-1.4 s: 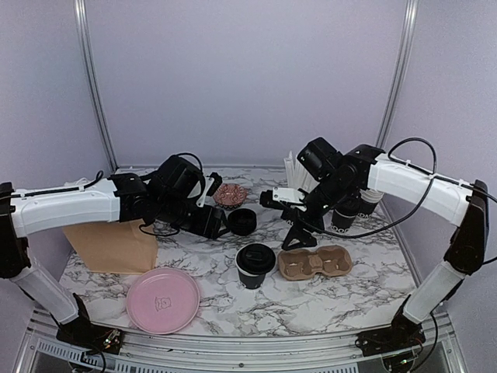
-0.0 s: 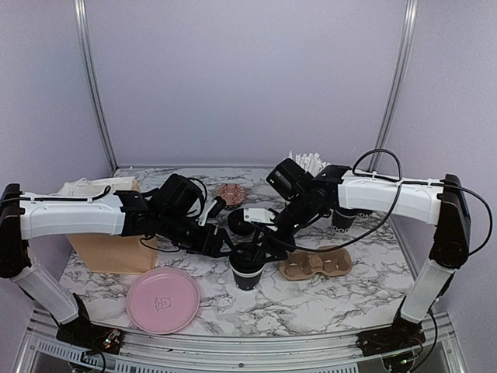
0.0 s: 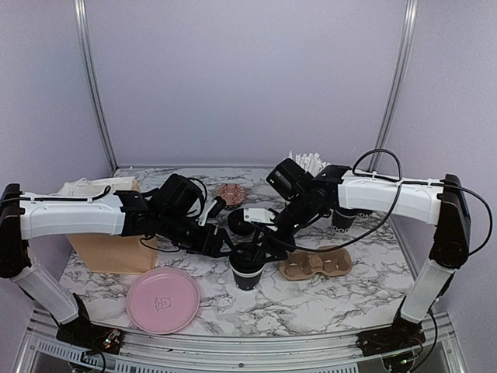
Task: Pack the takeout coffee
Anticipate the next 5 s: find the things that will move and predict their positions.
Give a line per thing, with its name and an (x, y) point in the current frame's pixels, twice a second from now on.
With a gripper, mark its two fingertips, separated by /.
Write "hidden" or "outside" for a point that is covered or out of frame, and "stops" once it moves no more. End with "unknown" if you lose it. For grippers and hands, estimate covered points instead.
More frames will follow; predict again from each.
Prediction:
robot's left gripper: (217, 250)/(235, 253) (217, 251)/(235, 253) (224, 244)/(242, 246) (228, 247)/(244, 247) (227, 252)/(241, 253) (227, 252)/(241, 252) (231, 249)/(242, 249) (237, 246)/(248, 247) (239, 247)/(250, 249) stops
robot's right gripper: (256, 263)/(254, 244) (257, 267)/(255, 246) (264, 260)/(262, 235) (276, 258)/(278, 241) (268, 266)/(270, 253) (264, 263)/(266, 257) (264, 264)/(266, 259) (279, 245)/(283, 241) (275, 248)/(278, 245) (267, 249)/(270, 247) (266, 250)/(269, 248)

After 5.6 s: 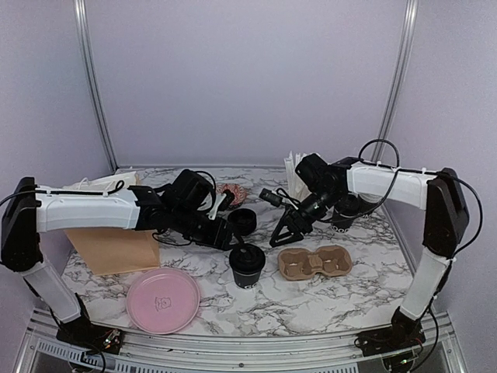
black paper coffee cup: (247, 269) (247, 269) (247, 269) (247, 269) (250, 267) (255, 264) (260, 255) (265, 245) (279, 235) (349, 224) (379, 229)
black plastic cup lid: (247, 256) (247, 256) (247, 256) (247, 256) (250, 255) (255, 252) (261, 241) (267, 230) (282, 220) (353, 212) (383, 218)
robot's left gripper: (225, 241)/(243, 245) (219, 245)/(229, 245) (224, 251)/(233, 251) (225, 252)/(234, 251) (232, 221)/(247, 223) (218, 197)/(238, 200) (207, 187)/(229, 189) (207, 187)/(229, 190) (204, 185)/(226, 189) (202, 185)/(223, 189) (208, 193)/(228, 198)
robot's right gripper: (272, 245)/(274, 239) (271, 259)/(273, 252) (266, 262)/(268, 255) (264, 264)/(268, 258) (269, 253)/(271, 242) (265, 258)/(262, 232) (259, 267)/(256, 242) (256, 261)/(254, 241) (286, 222)/(288, 203) (351, 208)/(361, 194) (381, 223)/(394, 215)

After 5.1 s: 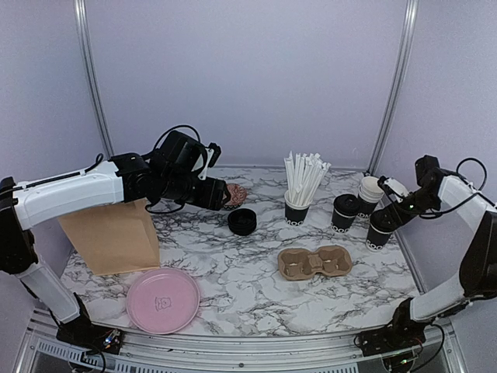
brown paper bag: (110, 226) (110, 226) (110, 226) (112, 225) (125, 223) (164, 228) (203, 234) (213, 235) (213, 235) (213, 235) (203, 234)
robot's left gripper: (209, 193)/(229, 198) (204, 182)/(225, 187) (126, 141)/(138, 139) (136, 188)/(158, 189) (165, 199)/(168, 199) (200, 205)/(200, 205) (233, 226)/(233, 226) (229, 203)/(246, 211) (205, 184)/(223, 193) (189, 181)/(207, 187) (161, 162)/(179, 164)
robot's right gripper: (380, 223)/(392, 215) (376, 217)/(395, 205) (336, 225)/(340, 208) (319, 260)/(317, 242) (319, 260)/(317, 241) (318, 260)/(317, 243) (318, 263)/(315, 246) (321, 269)/(319, 253) (319, 269)/(317, 257) (317, 269)/(315, 257) (319, 265)/(317, 255)

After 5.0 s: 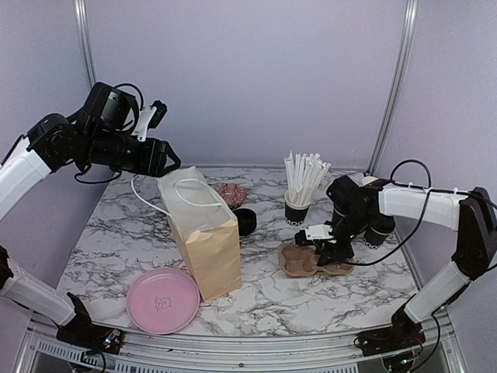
brown paper bag: (203, 234) (205, 234) (205, 234) (206, 234) (211, 234) (219, 232) (222, 231) (242, 229) (237, 221) stops
cardboard cup carrier: (315, 260) (308, 237) (297, 208) (264, 152) (236, 148) (231, 143) (240, 126) (251, 117) (255, 120) (256, 127) (260, 130)
robot's left gripper: (161, 162)/(179, 164) (151, 155)/(171, 156) (143, 137)/(164, 134) (150, 171)/(168, 169) (156, 206)/(172, 205) (165, 214)/(180, 213) (176, 257)/(176, 257) (237, 268)/(237, 268) (261, 283)/(263, 285) (224, 221)/(242, 234) (185, 165)/(206, 165)
robot's right gripper: (319, 265)/(317, 255) (311, 242)/(309, 232) (307, 215)/(304, 204) (276, 162)/(272, 150) (247, 158)/(244, 148) (239, 153)/(238, 144) (250, 132)/(250, 124) (260, 123)/(261, 116) (263, 124)/(265, 117) (263, 134)/(264, 127) (268, 136)/(269, 129)

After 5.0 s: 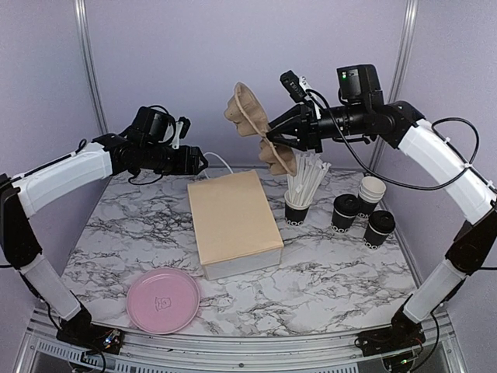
brown paper bag: (235, 224) (236, 225) (246, 241) (256, 254) (270, 266) (271, 261) (264, 274) (260, 284) (260, 296) (287, 298) (289, 298)
cardboard cup carrier: (260, 130) (264, 128) (268, 118) (272, 109) (277, 108) (283, 106) (282, 109) (287, 111) (289, 116) (293, 118) (331, 190)
robot's left gripper: (185, 165)/(206, 165) (198, 165)/(208, 163) (222, 166)/(222, 166) (241, 170)/(241, 170) (275, 192)/(275, 192) (278, 174)/(278, 174) (265, 211)/(274, 230) (214, 177)/(227, 218) (234, 179)/(239, 196) (255, 185)/(263, 208) (228, 207)/(239, 229)
robot's right gripper: (268, 136)/(269, 129) (270, 134)/(272, 127) (274, 131)/(276, 124) (278, 115)/(281, 108) (282, 114)/(286, 107) (287, 111)/(292, 104) (286, 113)/(290, 106) (296, 115)/(299, 108) (294, 123)/(297, 115) (297, 123)/(301, 115) (329, 196)/(334, 189)

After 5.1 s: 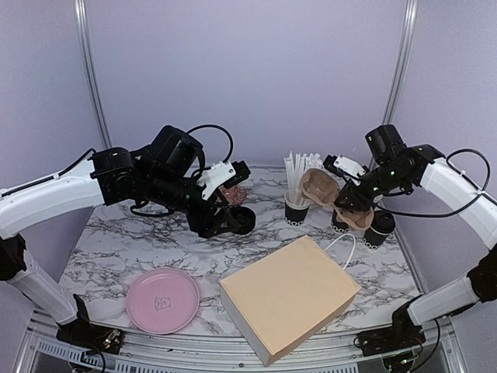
brown paper bag: (289, 298) (289, 298) (290, 299) (290, 299) (290, 299) (290, 299) (282, 295) (274, 290) (266, 269) (265, 232) (268, 191)
cardboard cup carrier: (336, 200) (361, 236) (368, 255) stops
robot's left gripper: (227, 205)/(238, 228) (226, 205)/(238, 227) (226, 210)/(237, 232) (227, 213)/(238, 234) (227, 213)/(238, 234) (227, 213)/(238, 234) (226, 212)/(237, 234) (220, 212)/(232, 234) (204, 203)/(218, 224) (194, 196)/(210, 217) (193, 189)/(209, 210)
robot's right gripper: (337, 203)/(341, 196) (367, 239)/(371, 233) (362, 262)/(370, 253) (351, 254)/(357, 245) (352, 263)/(354, 254) (355, 273)/(355, 259) (336, 275)/(333, 269) (321, 257)/(321, 257) (308, 228)/(308, 228) (305, 218)/(305, 218) (307, 196)/(307, 196)

